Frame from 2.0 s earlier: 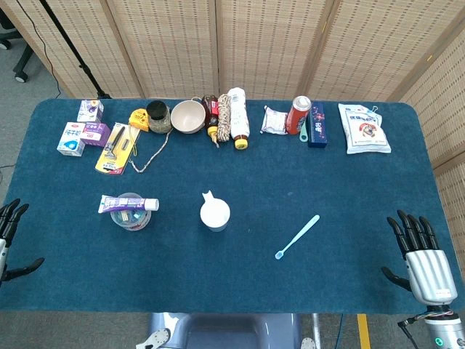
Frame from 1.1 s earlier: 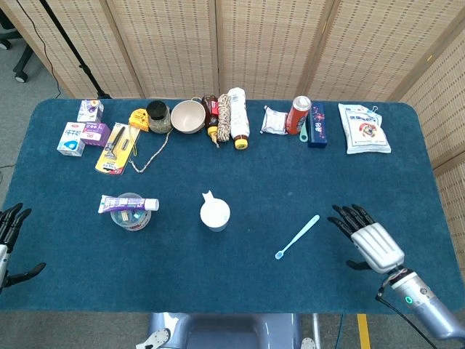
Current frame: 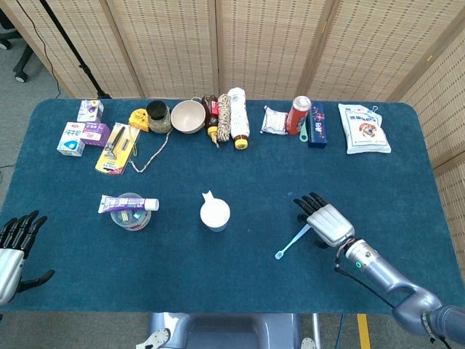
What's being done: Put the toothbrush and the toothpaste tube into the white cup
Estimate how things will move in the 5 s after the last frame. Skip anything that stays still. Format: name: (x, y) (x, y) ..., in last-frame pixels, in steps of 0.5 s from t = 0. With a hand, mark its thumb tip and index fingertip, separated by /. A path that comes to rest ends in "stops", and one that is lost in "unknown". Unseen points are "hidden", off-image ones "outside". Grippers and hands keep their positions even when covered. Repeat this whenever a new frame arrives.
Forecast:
light blue toothbrush: (297, 237) (297, 237) (297, 237) (299, 238) (301, 238) (304, 236) (310, 225) (301, 209) (267, 200) (243, 190) (236, 192)
right robot hand: (315, 242)/(299, 218) (309, 238)/(295, 215) (311, 235)/(300, 216) (314, 233)/(304, 218) (315, 233)/(306, 219) (318, 231)/(310, 218) (326, 220)/(318, 207) (316, 206)/(308, 193) (276, 203)/(268, 189) (249, 195)/(240, 185) (244, 193)/(231, 188)

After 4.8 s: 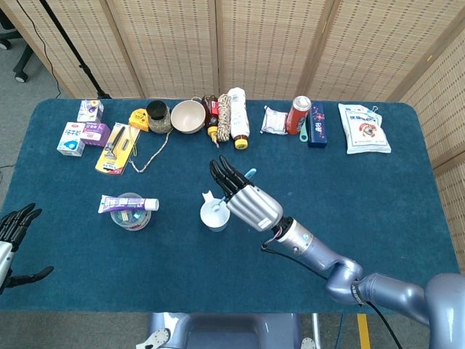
light blue toothbrush: (235, 190) (238, 196) (223, 198) (211, 201) stops
left robot hand: (53, 268)/(41, 210) (52, 268)/(41, 209) (53, 266)/(42, 209) (56, 265)/(46, 208) (63, 260)/(64, 206) (81, 250)/(90, 198) (101, 230)/(113, 183) (119, 213)/(133, 172) (128, 212)/(142, 176) (132, 209)/(142, 182) (135, 207)/(141, 189)
right robot hand: (240, 195)/(230, 186) (251, 190)/(233, 190) (260, 196)/(238, 177) (285, 196)/(257, 158) (354, 230)/(344, 182) (365, 252)/(361, 203) (364, 253)/(361, 205) stops

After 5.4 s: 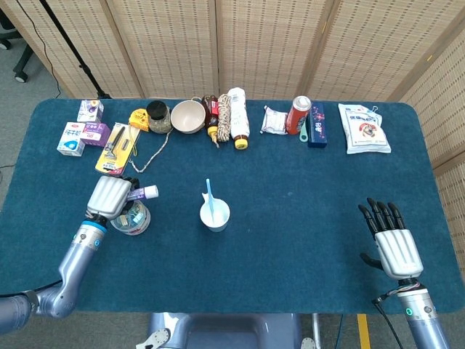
light blue toothbrush: (211, 201) (211, 201) (211, 201) (211, 201) (211, 201) (211, 201) (214, 201) (215, 201) (216, 201) (222, 209) (226, 214)
purple toothpaste tube: (128, 196) (126, 188) (137, 178) (174, 185) (195, 197) (206, 203) (210, 206) (210, 209) (208, 212) (211, 216) (210, 217)
left robot hand: (133, 202)/(138, 185) (131, 195)/(138, 178) (140, 188)/(152, 177) (166, 191)/(170, 174) (186, 202)/(194, 188) (198, 206)/(208, 194) (202, 208)/(214, 198) (201, 210)/(214, 200) (198, 212)/(211, 201) (196, 204)/(203, 195) (170, 196)/(171, 176)

